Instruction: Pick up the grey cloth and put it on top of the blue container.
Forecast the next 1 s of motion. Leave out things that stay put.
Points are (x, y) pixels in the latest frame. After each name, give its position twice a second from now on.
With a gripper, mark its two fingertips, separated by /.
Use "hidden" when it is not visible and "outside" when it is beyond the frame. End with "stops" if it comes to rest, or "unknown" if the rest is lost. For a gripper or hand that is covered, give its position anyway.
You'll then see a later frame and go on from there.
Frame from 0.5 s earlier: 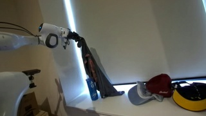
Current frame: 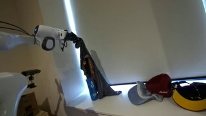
grey cloth with orange print: (94, 75) (98, 77) (101, 86)
gripper: (81, 39)/(81, 39) (86, 43)/(86, 42) (88, 43)/(87, 43)

